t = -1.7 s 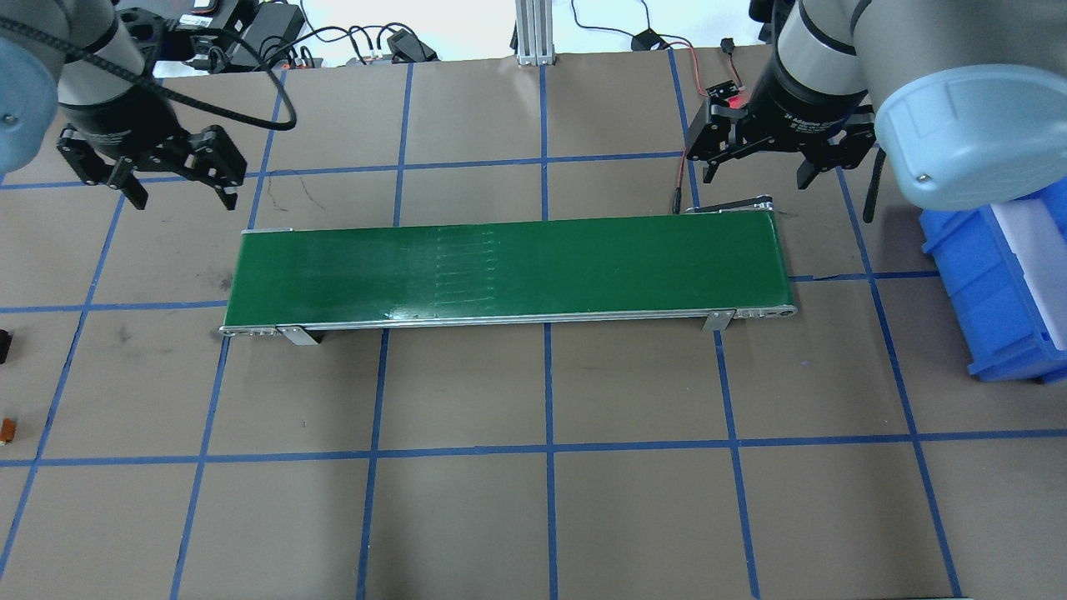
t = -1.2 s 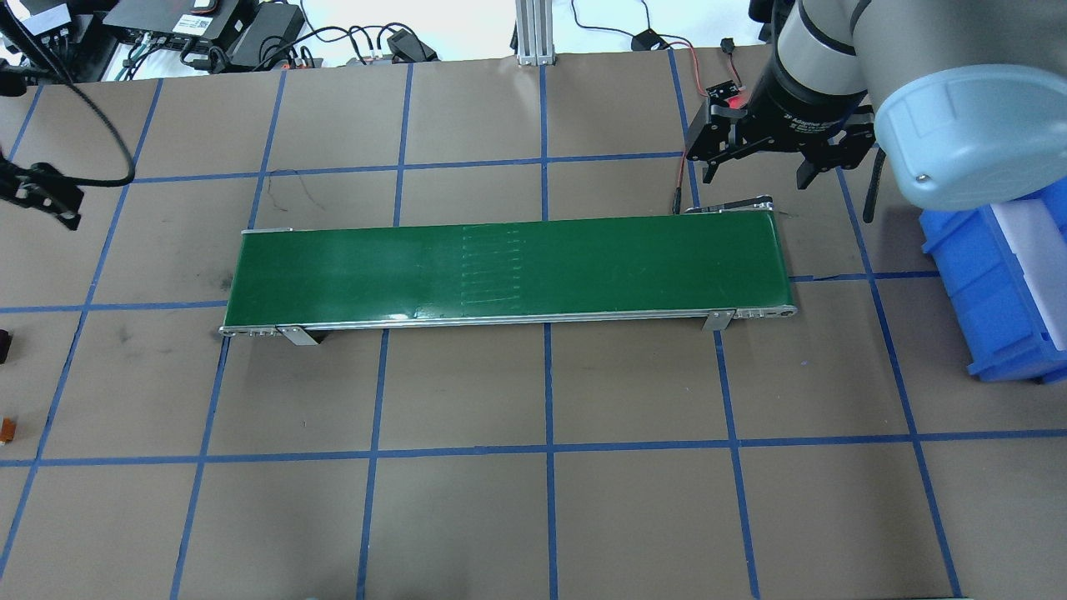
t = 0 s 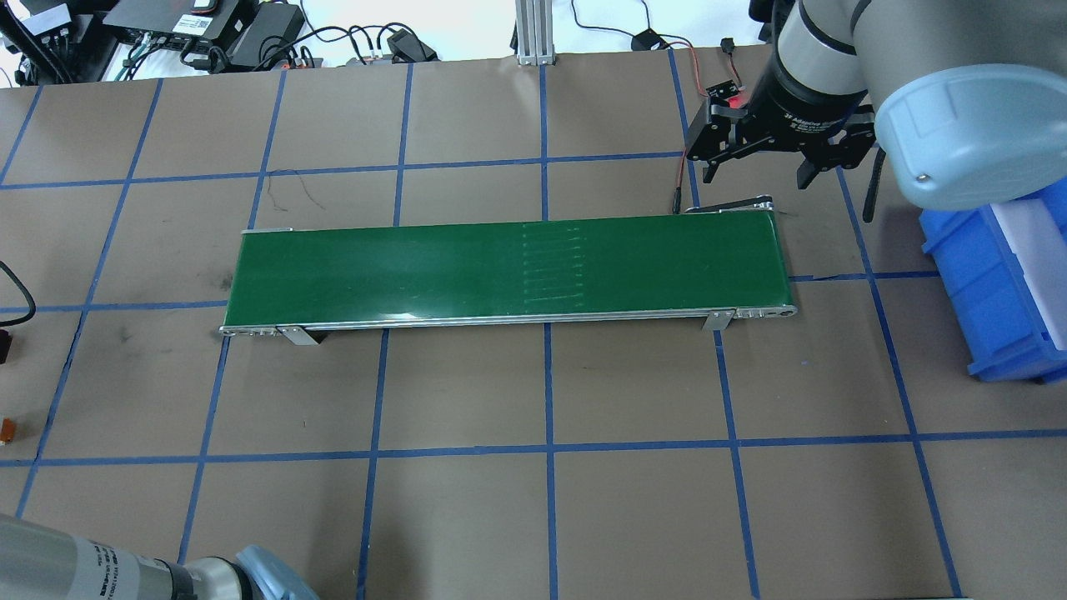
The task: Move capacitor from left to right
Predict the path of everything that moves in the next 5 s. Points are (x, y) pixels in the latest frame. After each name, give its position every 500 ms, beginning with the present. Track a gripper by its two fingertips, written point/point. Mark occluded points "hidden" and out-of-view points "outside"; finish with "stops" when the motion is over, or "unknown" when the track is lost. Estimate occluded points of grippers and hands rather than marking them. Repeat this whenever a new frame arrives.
dark cylindrical capacitor: (2, 347) (2, 347) (2, 347) (2, 347) (2, 347) (2, 347) (2, 347) hidden hidden (128, 233) (254, 270)
robot's left gripper: outside outside outside outside/(4, 348) outside/(9, 351) outside/(7, 353) outside/(0, 353) outside outside (100, 241)/(127, 239) (192, 238)/(223, 235)
robot's right gripper: (710, 175)/(797, 181) (710, 175)/(797, 181) (710, 175)/(797, 181) (710, 175)/(797, 181) (711, 175)/(797, 181) (710, 175)/(797, 181) (711, 175)/(798, 180) (711, 174)/(798, 180) (711, 173)/(798, 178) (726, 171)/(815, 173) (729, 171)/(818, 172)

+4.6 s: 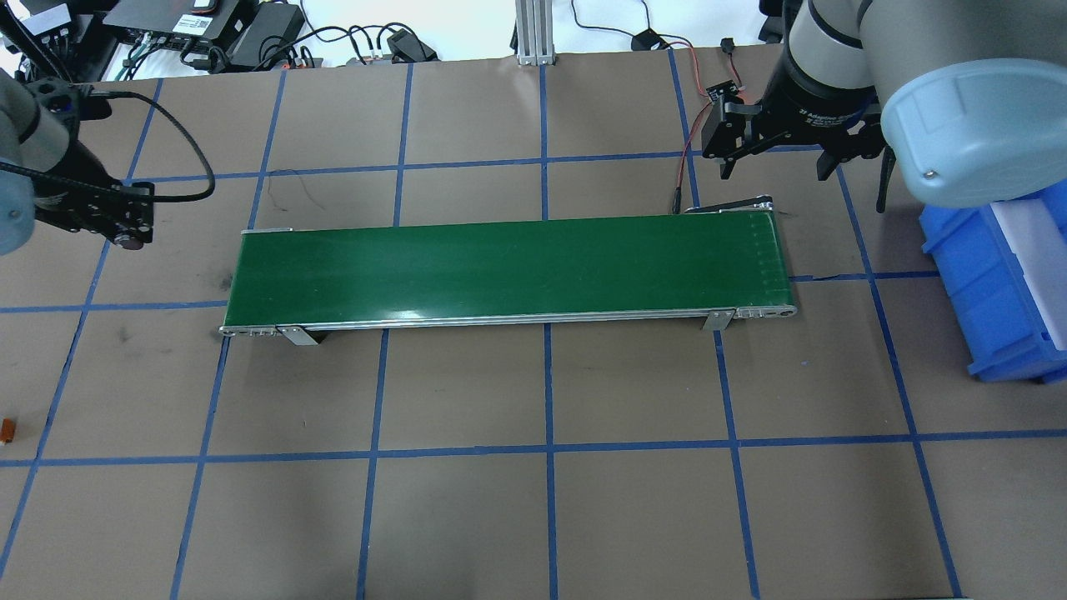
dark cylindrical capacitor: (128, 233) (273, 275) (338, 271) (403, 266) (466, 263) (522, 260) (545, 258) (570, 257) (595, 256) (619, 255) (638, 255)
robot's left gripper: (120, 238)/(146, 236) (201, 239)/(230, 237) (234, 244)/(262, 242) (192, 238)/(258, 236) (144, 231)/(215, 229) (144, 233)/(215, 231) (146, 236)/(216, 234) (144, 236)/(215, 234) (140, 231)/(212, 229) stops
robot's right gripper: (727, 171)/(816, 173) (729, 171)/(818, 172) (729, 171)/(818, 172) (729, 175)/(818, 172) (725, 193)/(810, 186) (714, 214)/(794, 208) (711, 228)/(787, 221) (708, 210)/(786, 202) (662, 210)/(732, 208) (647, 214)/(710, 213) (643, 220)/(701, 219)

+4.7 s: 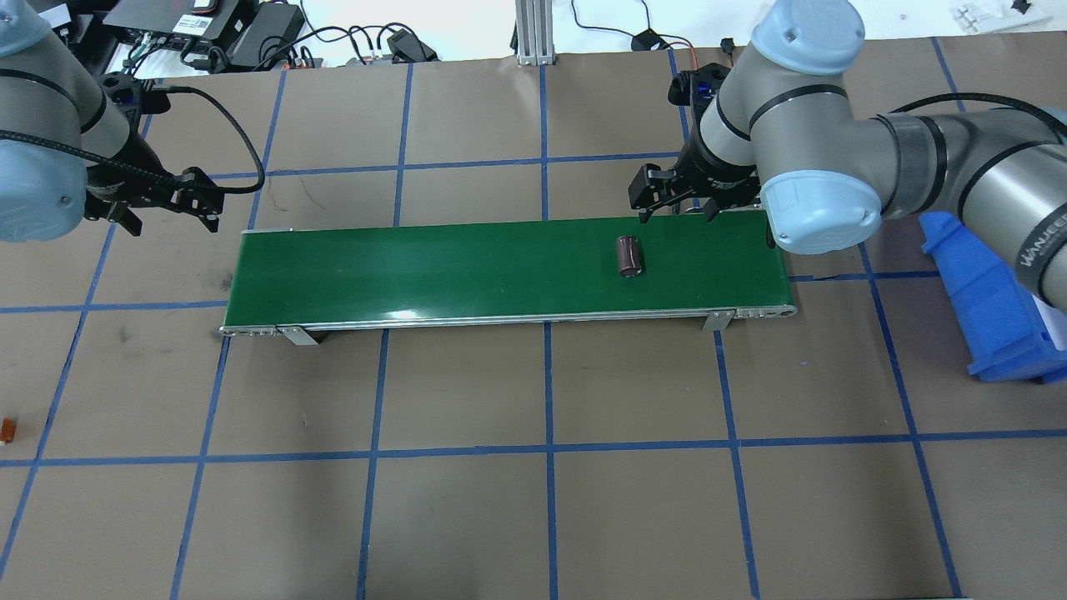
dark cylindrical capacitor: (629, 255) (643, 256) (658, 256) (682, 250) (728, 225) (884, 203) hidden hidden (1050, 252) (1038, 252) (1024, 252)
robot's left gripper: (141, 229)/(212, 226) (141, 229)/(213, 225) (138, 226)/(211, 222) (138, 226)/(211, 222) (137, 226)/(210, 221) (143, 225)/(216, 220) (153, 223)/(224, 217) (155, 224)/(226, 218) (172, 210)/(247, 209) (201, 196)/(276, 199) (217, 195)/(292, 201)
robot's right gripper: (645, 215)/(705, 214) (644, 226)/(697, 225) (648, 248)/(693, 248) (657, 260)/(690, 259) (703, 237)/(726, 235) (860, 190)/(888, 187) (1041, 202)/outside outside (1051, 259)/outside (1013, 260)/(1034, 259) (996, 248)/(1022, 247)

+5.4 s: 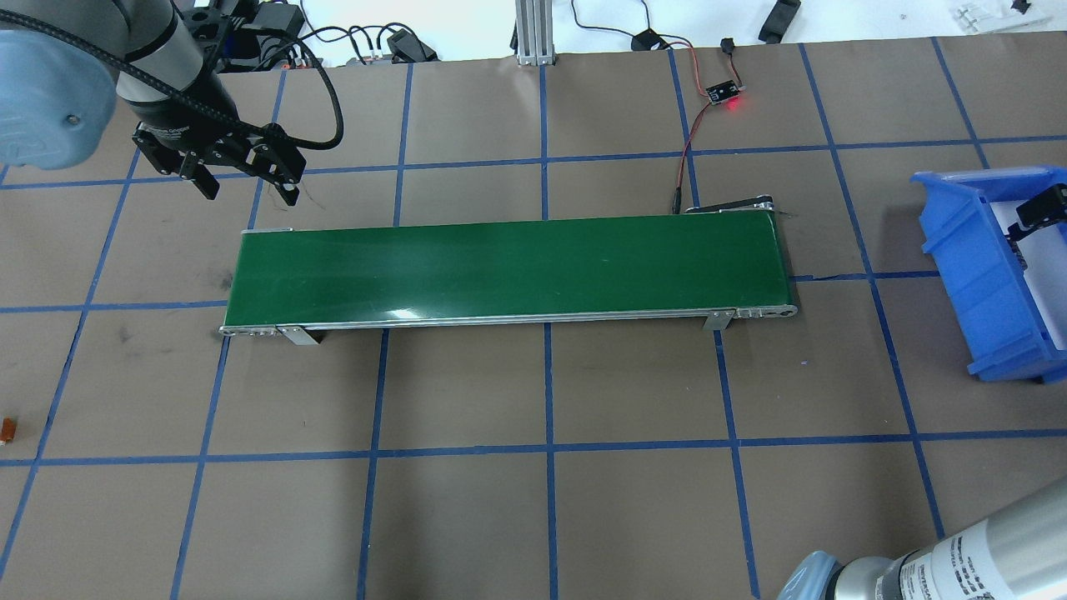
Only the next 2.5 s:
robot's right gripper: (1019, 232)/outside outside outside (980, 135)/outside (827, 133)/(917, 137) (746, 149)/(835, 154)

